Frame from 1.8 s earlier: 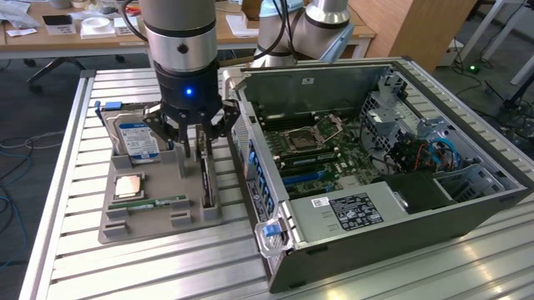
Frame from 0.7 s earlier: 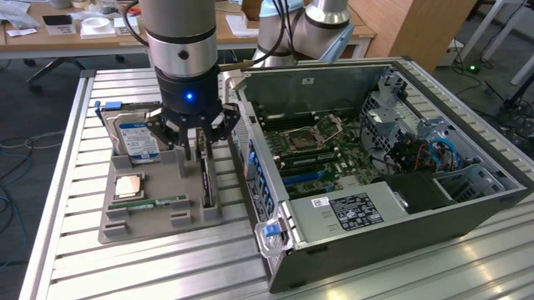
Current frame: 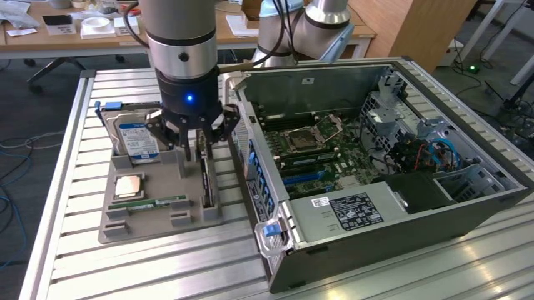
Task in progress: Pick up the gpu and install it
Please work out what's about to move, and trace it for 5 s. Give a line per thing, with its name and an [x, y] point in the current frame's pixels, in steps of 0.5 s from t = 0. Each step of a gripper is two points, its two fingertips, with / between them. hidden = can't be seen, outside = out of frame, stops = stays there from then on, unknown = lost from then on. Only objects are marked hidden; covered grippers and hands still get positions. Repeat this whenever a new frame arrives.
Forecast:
gripper: [208, 155]/[189, 157] [208, 157]/[189, 159] [208, 157]/[189, 159] [208, 159]/[190, 160] [209, 160]/[190, 162] [209, 164]/[190, 166] [211, 164]/[192, 166] [213, 164]/[194, 166] stops

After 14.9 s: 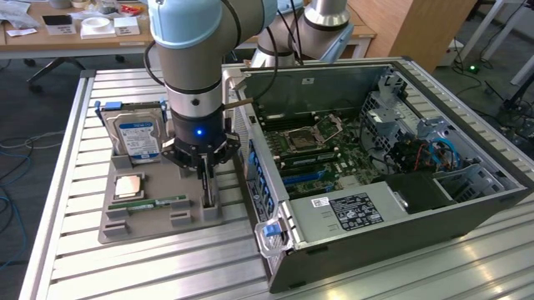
black graphics card: [206, 179] [206, 179] [206, 179] [206, 179] [206, 179] [206, 178] [206, 178] [206, 177] [206, 174] [206, 171] [205, 167]
gripper: [209, 175]/[201, 176] [209, 175]/[201, 176] [209, 175]/[200, 176] [209, 175]/[200, 176] [209, 175]/[201, 176] [209, 174]/[200, 175] [209, 174]/[200, 175] [209, 173]/[200, 174] [209, 170]/[200, 171] [208, 167]/[200, 168] [208, 163]/[199, 164]

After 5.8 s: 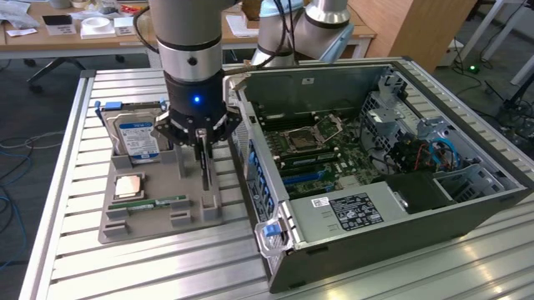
black graphics card: [204, 161] [203, 154] [203, 147] [202, 141] [202, 133] [201, 126] [201, 119] [200, 113] stops
gripper: [208, 155]/[198, 156] [207, 148]/[198, 149] [207, 141]/[197, 142] [206, 135]/[196, 136] [206, 127]/[196, 128] [205, 119]/[195, 120] [205, 112]/[194, 113] [205, 107]/[194, 108] stops

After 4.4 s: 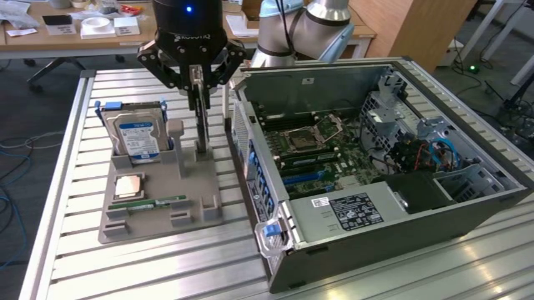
black graphics card: [200, 112] [200, 111] [200, 110] [200, 107] [199, 105] [200, 104] [202, 104] [208, 103] [215, 102] [224, 101] [232, 100]
gripper: [205, 106]/[193, 107] [205, 106]/[193, 107] [204, 104]/[193, 105] [204, 100]/[193, 101] [204, 100]/[193, 101] [204, 100]/[193, 101] [206, 100]/[195, 101] [211, 100]/[200, 100] [218, 99]/[208, 100] [226, 98]/[215, 99] [233, 98]/[222, 98]

